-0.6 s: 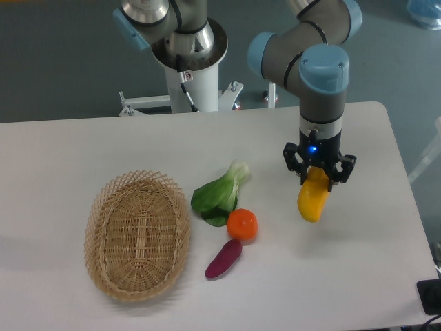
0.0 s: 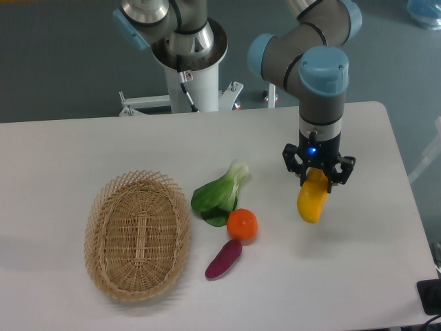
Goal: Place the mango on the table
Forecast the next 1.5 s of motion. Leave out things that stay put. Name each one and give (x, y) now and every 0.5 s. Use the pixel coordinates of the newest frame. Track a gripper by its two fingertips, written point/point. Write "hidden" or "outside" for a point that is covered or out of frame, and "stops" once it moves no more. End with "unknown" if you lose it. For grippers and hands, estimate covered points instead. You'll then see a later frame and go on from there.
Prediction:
yellow mango: (313, 196) (316, 207) (319, 247) (306, 259)
gripper: (327, 189)/(305, 184) (329, 200)/(307, 194) (334, 240)/(311, 236) (318, 250)/(296, 247)

